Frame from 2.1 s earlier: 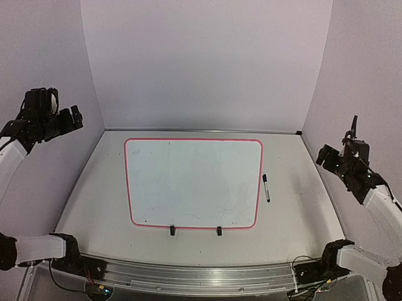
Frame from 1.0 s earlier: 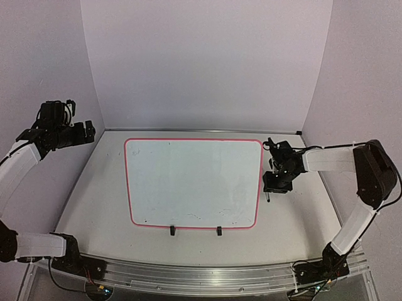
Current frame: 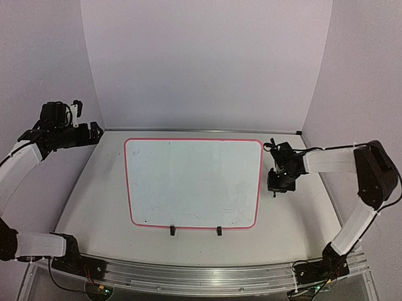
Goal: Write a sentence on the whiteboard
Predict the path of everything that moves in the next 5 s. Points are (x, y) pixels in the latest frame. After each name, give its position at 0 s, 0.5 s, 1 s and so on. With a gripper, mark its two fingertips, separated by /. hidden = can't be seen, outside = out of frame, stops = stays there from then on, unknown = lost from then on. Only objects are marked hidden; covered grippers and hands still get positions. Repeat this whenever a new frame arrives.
white marker pen: (273, 185) (250, 163) (228, 141) (212, 149) (209, 146) (211, 134) (212, 121) (214, 108) stops
dark blue marker cap: hidden hidden (216, 122) (199, 132) (196, 130) (194, 119) (192, 107) (191, 96) (191, 97) (192, 98) (194, 99)
left gripper: (103, 132)/(101, 131) (142, 122)/(140, 120) (180, 111)/(180, 108) (193, 116)/(192, 113) (200, 126)/(200, 123) (198, 116)/(198, 113) (196, 103)/(195, 101) (193, 92)/(192, 89) (193, 93)/(192, 89) (194, 94)/(193, 90) (197, 94)/(195, 91)
right gripper: (271, 190)/(276, 190) (252, 171)/(255, 170) (232, 152)/(234, 150) (216, 159)/(218, 157) (213, 156)/(215, 154) (212, 141)/(214, 138) (212, 124)/(213, 121) (212, 107)/(213, 104) (209, 107)/(211, 103) stops

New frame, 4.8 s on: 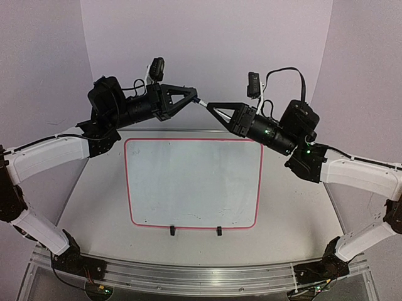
white marker pen: (214, 110) (214, 111) (222, 112) (252, 101) (276, 105) (280, 114) (284, 118) (287, 120) (292, 120) (291, 123) (292, 123)
dark blue marker cap: (194, 98) (194, 99) (174, 87) (122, 96) (106, 167) (106, 194) (109, 197) (100, 195) (96, 194) hidden hidden
left gripper: (197, 94)/(195, 91) (197, 95)/(196, 91) (176, 83)/(175, 80) (124, 93)/(122, 91) (107, 166)/(107, 163) (103, 193)/(108, 189) (101, 197)/(110, 189) (103, 192)/(111, 185) (111, 184)/(115, 180) (129, 201)/(130, 198) (149, 215)/(150, 210)
right gripper: (207, 108)/(209, 104) (206, 109)/(208, 106) (219, 113)/(220, 109) (249, 102)/(251, 99) (273, 106)/(275, 103) (278, 115)/(280, 112) (281, 119)/(283, 116) (285, 121)/(287, 118) (290, 122)/(292, 118) (290, 125)/(291, 121) (290, 125)/(293, 122)

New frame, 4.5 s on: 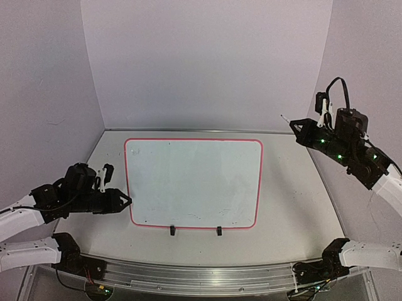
white marker pen: (291, 123) (292, 123) (293, 124) (295, 123) (297, 122) (299, 123) (302, 123) (304, 123) (307, 123) stops
red-framed whiteboard: (193, 182) (193, 182) (193, 182) (194, 182) (194, 182) (195, 182) (195, 180) (196, 175) (201, 165) stops
left gripper: (131, 203)/(131, 199) (150, 216)/(152, 211) (170, 228)/(172, 223) (175, 233)/(178, 228) (175, 232)/(176, 227) (176, 232)/(176, 227) (178, 230)/(178, 225) (181, 225)/(181, 220) (187, 213)/(186, 209) (189, 210)/(187, 205) (190, 200)/(185, 196)
right gripper: (290, 125)/(291, 122) (291, 125)/(293, 122) (291, 125)/(294, 122) (293, 125)/(296, 122) (295, 124)/(298, 121) (297, 124)/(300, 121) (300, 125)/(302, 122) (302, 125)/(305, 122) (305, 125)/(307, 122) stops

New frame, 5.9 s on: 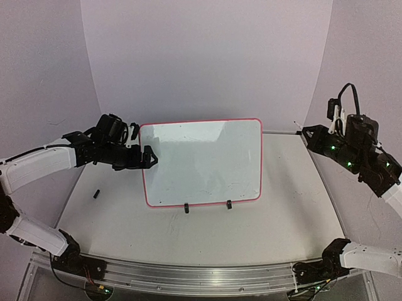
white marker pen: (303, 130) (303, 130) (303, 130) (304, 129) (304, 128) (293, 131) (286, 131) (284, 132) (284, 133) stops
red-framed whiteboard: (202, 162) (202, 162) (203, 162) (208, 162) (210, 162) stops
left gripper: (157, 161)/(153, 157) (159, 162)/(155, 158) (166, 164)/(162, 160) (172, 164)/(168, 160) (171, 165)/(167, 161) (153, 160)/(151, 155) (150, 145)/(150, 140) (153, 144)/(152, 141) (154, 146)/(153, 144) (155, 150)/(153, 148) (155, 155)/(154, 153)
right gripper: (301, 131)/(304, 128) (301, 131)/(304, 128) (302, 131)/(304, 128) (303, 131)/(305, 127) (302, 130)/(304, 127) (290, 133)/(292, 130) (283, 133)/(284, 130) (282, 134)/(284, 131) (281, 134)/(283, 131) (280, 134)/(282, 131) (278, 135)/(280, 132)

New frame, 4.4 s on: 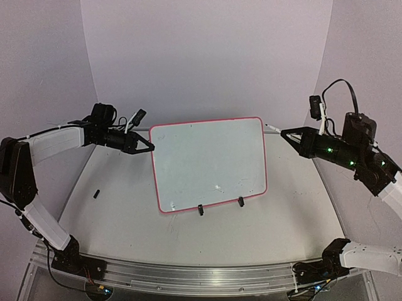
white marker pen: (283, 133) (282, 134) (278, 134) (268, 137) (257, 142) (239, 146) (218, 150) (194, 152) (182, 152) (178, 152) (174, 152)
left gripper: (155, 149)/(153, 146) (155, 154)/(153, 152) (156, 158)/(155, 155) (157, 161)/(156, 159) (155, 161)/(154, 158) stops
right gripper: (280, 134)/(282, 131) (279, 135)/(281, 132) (275, 136)/(277, 132) (265, 138)/(267, 135) (254, 143)/(256, 140) (237, 147)/(238, 144) (215, 151)/(216, 149) (191, 153)/(192, 150) (179, 152)/(181, 149) (176, 153)/(177, 150) (171, 153)/(172, 150)

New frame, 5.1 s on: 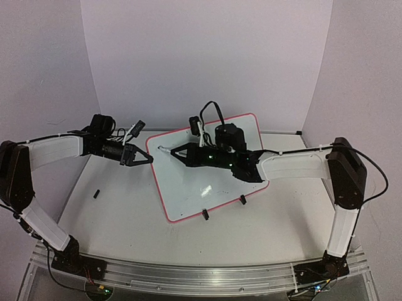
white marker pen: (173, 152) (172, 159) (179, 162) (179, 165) (174, 166) (178, 157) (178, 157) (177, 159) (180, 156) (185, 151) (183, 147)
right gripper: (170, 153)/(171, 150) (170, 160)/(171, 157) (176, 163)/(178, 160) (176, 166)/(177, 163) (172, 167)/(173, 163) (175, 158)/(177, 155) (175, 159)/(177, 156) (175, 160)/(176, 157) (178, 157)/(179, 154) (183, 152)/(185, 149) (181, 148)/(182, 145)

